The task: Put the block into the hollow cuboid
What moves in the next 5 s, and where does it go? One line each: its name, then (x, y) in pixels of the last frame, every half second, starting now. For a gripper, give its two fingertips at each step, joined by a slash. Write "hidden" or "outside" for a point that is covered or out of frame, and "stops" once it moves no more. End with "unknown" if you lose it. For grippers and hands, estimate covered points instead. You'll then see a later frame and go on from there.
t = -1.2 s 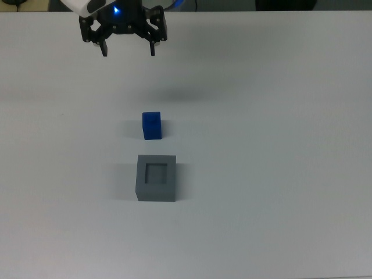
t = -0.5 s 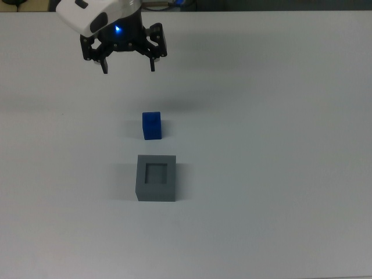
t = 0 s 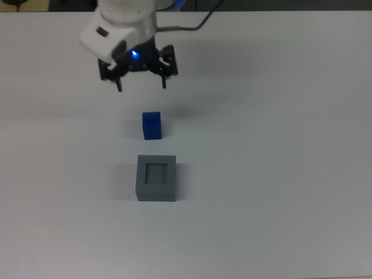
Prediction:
blue block: (152, 126) (152, 126) (152, 126) (158, 125) (155, 126) (151, 125) (150, 135) (150, 148) (154, 162) (158, 165) (158, 166)
gripper: (123, 89)/(163, 86) (144, 107)/(180, 103) (145, 120)/(179, 116) (151, 122)/(172, 120) (149, 123)/(168, 121) (140, 120)/(161, 118) (140, 126)/(162, 125) (141, 142)/(163, 142) (144, 156)/(165, 156) (149, 159)/(170, 159) (149, 160)/(170, 160)

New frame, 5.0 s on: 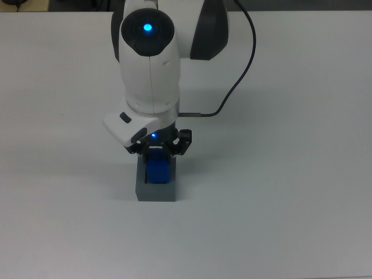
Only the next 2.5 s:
gripper: (149, 160)/(170, 160) (149, 160)/(170, 160) (149, 160)/(170, 161) (147, 160)/(168, 161) (140, 158)/(175, 161) (138, 157)/(178, 160)

